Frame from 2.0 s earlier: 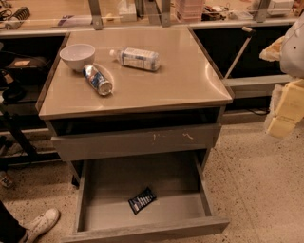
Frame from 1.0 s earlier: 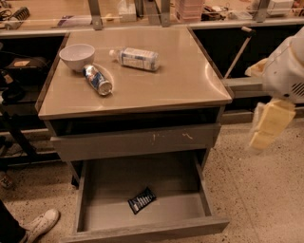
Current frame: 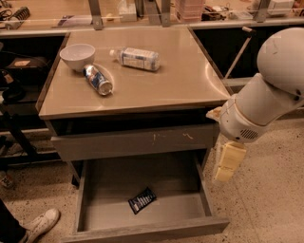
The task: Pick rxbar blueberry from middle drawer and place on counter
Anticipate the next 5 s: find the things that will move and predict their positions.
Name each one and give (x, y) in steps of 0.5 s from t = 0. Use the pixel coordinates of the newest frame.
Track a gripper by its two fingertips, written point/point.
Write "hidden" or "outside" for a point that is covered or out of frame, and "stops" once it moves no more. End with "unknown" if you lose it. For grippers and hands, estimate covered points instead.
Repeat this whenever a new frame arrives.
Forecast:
robot gripper with yellow fingers: (219, 183)/(207, 115) (205, 190)/(196, 124) (195, 196)/(186, 132) (190, 199)/(181, 136) (180, 205)/(172, 144) (172, 208)/(165, 149) (170, 208)/(162, 151) (161, 211)/(154, 157) (157, 211)/(150, 160) (155, 211)/(147, 163) (154, 214)/(144, 167)

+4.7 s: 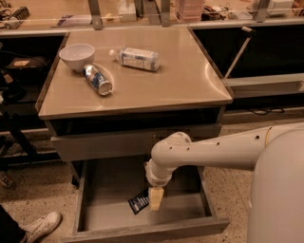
robot gripper with yellow fingers: (154, 211)/(145, 164) (155, 215)/(144, 169) (153, 218)/(141, 173) (150, 220)/(137, 176) (147, 223)/(134, 178) (148, 223)/(135, 180) (148, 223)/(136, 182) (147, 223)/(136, 186) (143, 218)/(134, 193) (142, 216)/(136, 197) (142, 216)/(136, 199)

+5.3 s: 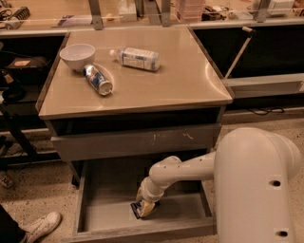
dark blue rxbar: (145, 206) (145, 205) (146, 203) (147, 201) (149, 198) (152, 192) (156, 187) (159, 180) (163, 175) (170, 168) (173, 159)
robot gripper with yellow fingers: (143, 216)/(137, 200) (143, 215)/(138, 199) (143, 212)/(138, 196) (144, 210)/(139, 194) (145, 207)/(141, 192) (148, 201)/(144, 186) (151, 196)/(148, 180) (155, 189)/(151, 174) (158, 185)/(155, 168) (164, 178)/(161, 162) (167, 170)/(164, 153)

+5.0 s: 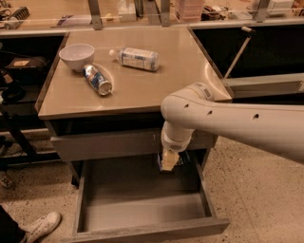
dark blue rxbar: (173, 159) (173, 144) (176, 127) (178, 124) (189, 112) (196, 96) (196, 84) (188, 80) (180, 76) stops
robot gripper with yellow fingers: (167, 170)/(164, 153) (167, 155)/(165, 138) (168, 139)/(167, 121) (170, 137)/(169, 118) (179, 125)/(178, 105) (186, 109)/(186, 89) (187, 96)/(186, 78) (179, 91)/(179, 74) (172, 85)/(172, 71) stops

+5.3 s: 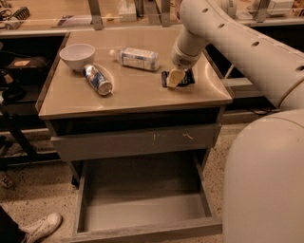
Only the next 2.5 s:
robot gripper with yellow fingers: (171, 87)/(172, 72) (172, 95)/(173, 62) (171, 96)/(172, 56) (180, 88)/(180, 51) (205, 75)/(205, 41) (231, 61)/(230, 32)

